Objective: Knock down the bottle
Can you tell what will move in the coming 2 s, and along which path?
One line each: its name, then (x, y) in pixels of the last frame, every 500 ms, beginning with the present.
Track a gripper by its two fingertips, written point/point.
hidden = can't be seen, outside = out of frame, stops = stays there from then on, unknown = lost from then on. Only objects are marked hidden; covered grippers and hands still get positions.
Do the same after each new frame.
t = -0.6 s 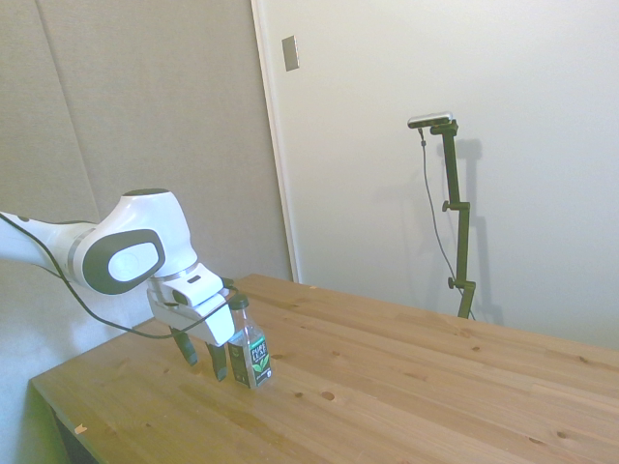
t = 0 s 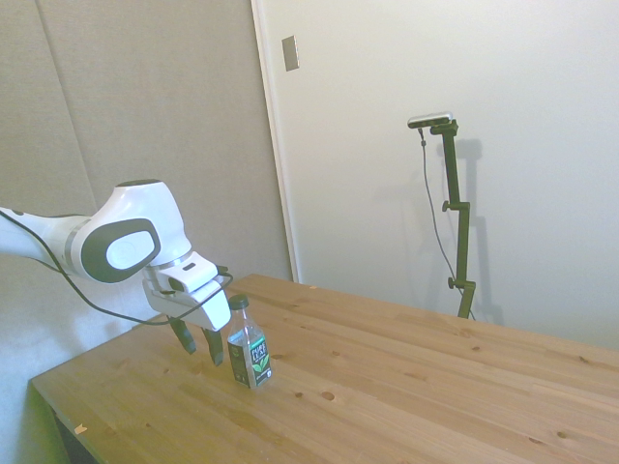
clear Pure Leaf tea bottle: (249, 348) (249, 348) (252, 344) (256, 341) (260, 337)
robot gripper: (192, 353)/(219, 365) (200, 333)/(215, 339) (218, 323)/(229, 327) (236, 313)/(243, 315) (254, 303)/(257, 304)

